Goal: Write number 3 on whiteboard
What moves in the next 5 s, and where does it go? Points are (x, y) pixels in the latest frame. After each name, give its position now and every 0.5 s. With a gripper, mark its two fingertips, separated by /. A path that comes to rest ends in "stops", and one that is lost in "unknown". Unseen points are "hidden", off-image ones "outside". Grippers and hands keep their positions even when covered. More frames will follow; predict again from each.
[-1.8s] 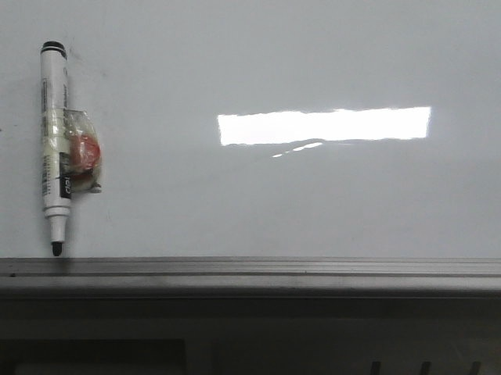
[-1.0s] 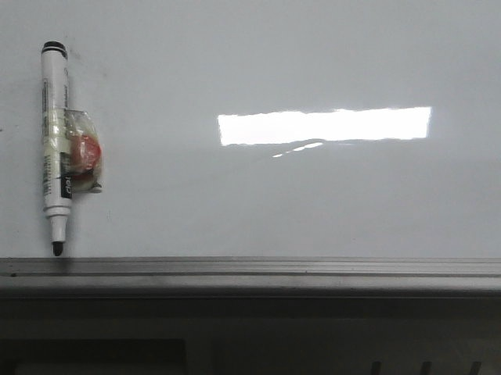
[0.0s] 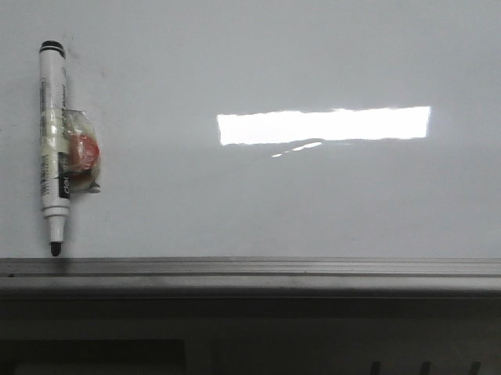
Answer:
black whiteboard marker with taped red magnet: (64, 145) (64, 145) (64, 145) (64, 145) (64, 145) (64, 145) (71, 147) (83, 151) (120, 104) (147, 107) (158, 131)
left gripper: outside outside outside outside outside outside (92, 185)/(40, 187) (94, 213)/(58, 203) (114, 179)/(85, 154) (130, 183)/(107, 150) (136, 202)/(116, 158)
right gripper: outside outside outside outside outside outside outside outside (341, 59)/(376, 0) (243, 86)/(250, 16) (112, 114)/(94, 45)

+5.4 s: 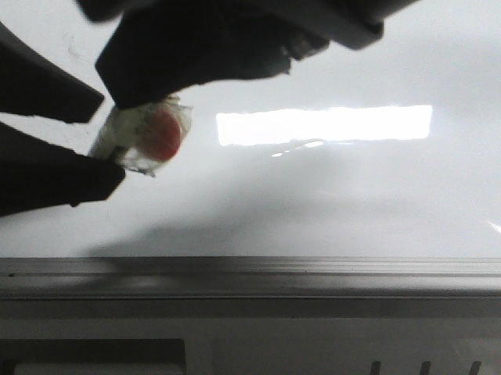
black whiteboard marker with taped red magnet: (141, 117) (195, 39) (243, 0) (259, 0) (283, 15) (282, 98) (220, 91) (132, 73) (134, 64) (128, 54) (83, 76)
left gripper: (116, 183)/(95, 108) (45, 112)/(16, 41) (26, 89)/(0, 23) (26, 89)/(0, 23) (26, 89)/(0, 23) (26, 89)/(0, 23) (48, 109)/(15, 42) (130, 182)/(85, 113) (141, 179)/(114, 141) (137, 166)/(112, 141) (114, 162)/(82, 164)
right gripper: (110, 86)/(141, 74) outside outside outside outside (261, 83)/(297, 80) (196, 55)/(235, 52) (101, 25)/(150, 25) (105, 20)/(157, 19) (151, 4)/(207, 4) outside

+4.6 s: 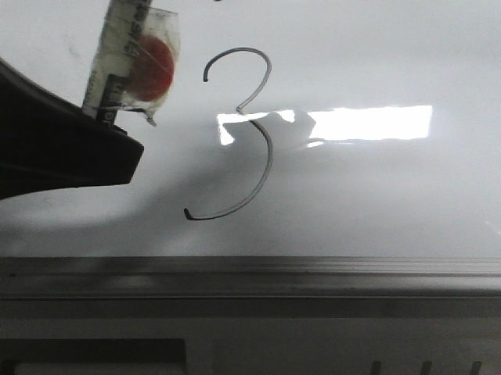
black whiteboard marker with taped red magnet: (125, 52) (73, 82) (73, 104) (73, 126) stops
left gripper: (136, 164)/(111, 141) (108, 161)/(74, 170) (110, 170)/(59, 186) (111, 179)/(43, 202) outside outside outside outside outside outside outside

